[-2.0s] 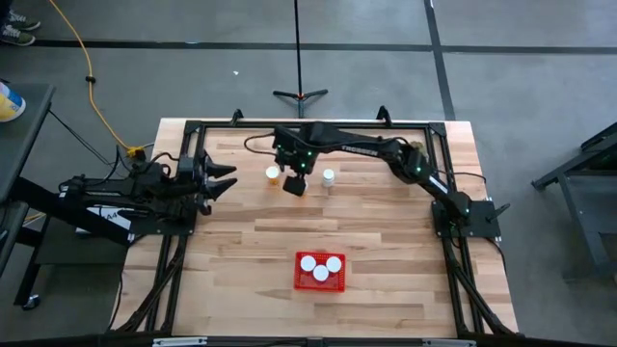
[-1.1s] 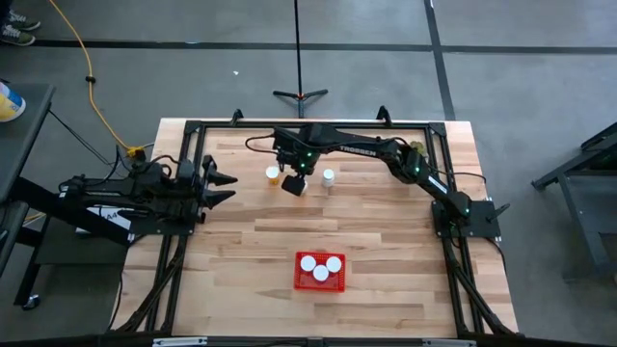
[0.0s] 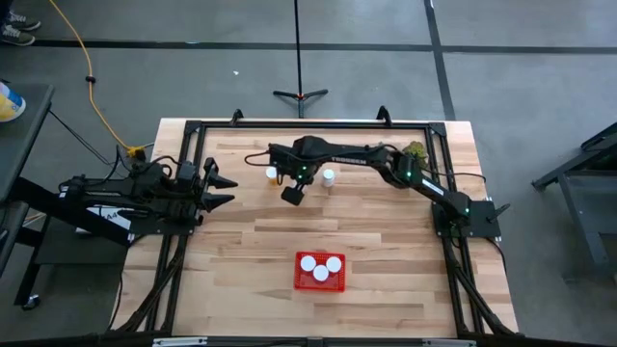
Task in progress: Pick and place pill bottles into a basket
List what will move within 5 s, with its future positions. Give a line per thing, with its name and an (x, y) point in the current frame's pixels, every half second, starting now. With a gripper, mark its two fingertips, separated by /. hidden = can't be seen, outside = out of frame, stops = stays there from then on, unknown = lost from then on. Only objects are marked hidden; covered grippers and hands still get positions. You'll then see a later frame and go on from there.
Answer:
robot's right gripper: (295, 198)/(305, 181) (294, 196)/(302, 182) (296, 195)/(302, 186) (299, 201)/(305, 191) (298, 206)/(304, 196) (300, 214)/(306, 203) (304, 231)/(310, 219) (311, 260)/(316, 247) (317, 276)/(322, 262) (327, 285)/(332, 271) (329, 286)/(334, 273)

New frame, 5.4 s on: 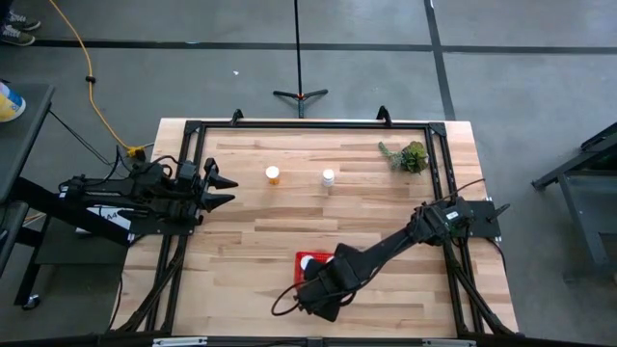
robot's right gripper: (331, 288)/(337, 274) (330, 282)/(336, 268) (328, 265)/(330, 260) (319, 238)/(321, 233) (317, 208)/(324, 193) (318, 181)/(329, 166) (323, 177)/(334, 163) (321, 179)/(333, 167) (325, 180)/(337, 167) (326, 186)/(337, 172) (323, 185)/(334, 171)

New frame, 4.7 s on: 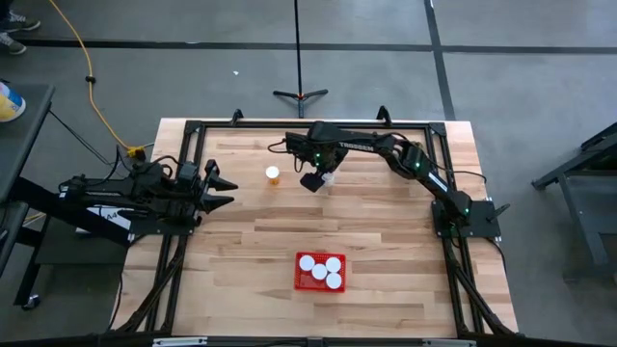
translucent white pill bottle: (328, 178) (328, 178) (328, 178) (327, 179) (325, 183) (323, 188) hidden hidden hidden hidden (308, 272)
robot's left gripper: (237, 187)/(232, 200) (237, 187)/(232, 200) (237, 187)/(232, 200) (237, 187)/(232, 200) (237, 187)/(232, 200) (237, 187)/(232, 199) (237, 184)/(233, 197) (236, 170)/(235, 182) (233, 165)/(233, 177) stops
robot's right gripper: (323, 184)/(334, 171) (323, 186)/(333, 173) (323, 187)/(334, 174) (326, 184)/(332, 178) (322, 190)/(326, 184) (318, 197)/(323, 190) (317, 212)/(322, 203) (318, 248)/(322, 238) (312, 271)/(316, 261) (316, 281)/(319, 271) (315, 281)/(319, 272)

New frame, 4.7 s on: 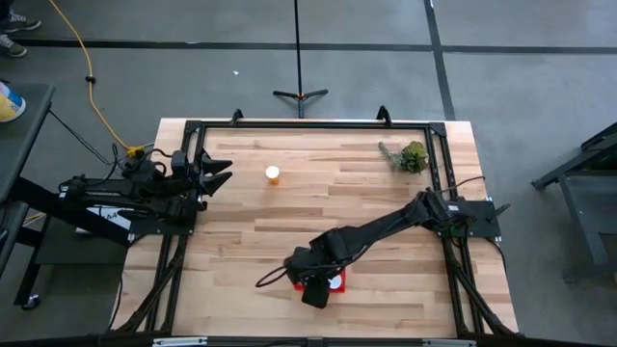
robot's left gripper: (231, 163)/(231, 174) (231, 163)/(231, 174) (231, 163)/(231, 174) (231, 163)/(231, 174) (232, 163)/(231, 175) (232, 164)/(231, 175) (232, 169)/(230, 181) (233, 171)/(230, 183) (232, 176)/(229, 189) stops
robot's right gripper: (317, 284)/(320, 274) (314, 282)/(317, 272) (315, 280)/(318, 271) (314, 284)/(318, 275) (305, 286)/(310, 273) (284, 251)/(290, 238) (274, 206)/(280, 190) (264, 167)/(272, 153) (266, 183)/(276, 174) (267, 179)/(279, 168) (265, 188)/(276, 176)

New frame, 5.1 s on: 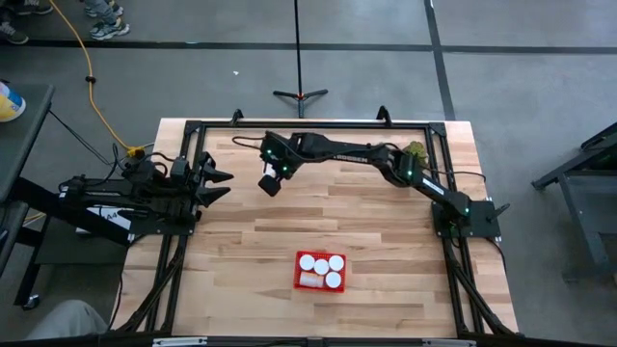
small amber pill bottle: (271, 173) (266, 174) (268, 173) (269, 171) (268, 171) (267, 171) (267, 173) (267, 175) (266, 177) (266, 184) (268, 190)
robot's right gripper: (265, 188)/(275, 176) (267, 173)/(278, 160) (260, 170)/(271, 157) (259, 176)/(270, 163) (258, 177)/(268, 164) (257, 179)/(267, 167) (256, 182)/(265, 169) (256, 182)/(264, 171) (258, 185)/(263, 176) (257, 192)/(262, 184) (260, 196)/(266, 186)

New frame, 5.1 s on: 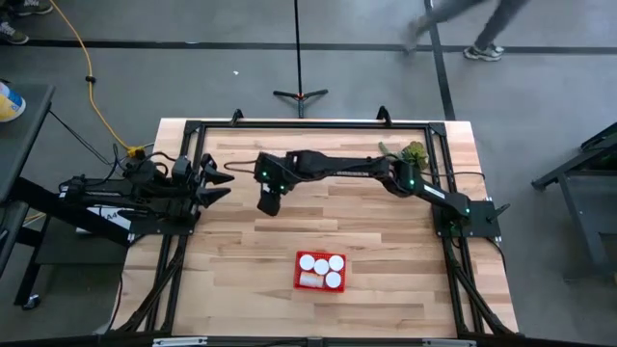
small amber pill bottle: (269, 191) hidden hidden hidden hidden hidden hidden hidden hidden (301, 272) (301, 272)
robot's right gripper: (263, 199)/(268, 189) (275, 216)/(278, 204) (284, 248)/(286, 235) (291, 266)/(296, 254) (293, 276)/(300, 264) (294, 279)/(301, 268) (293, 280)/(302, 269) (296, 281)/(308, 267) (286, 270)/(298, 256) (276, 249)/(286, 232) (297, 200)/(304, 181)

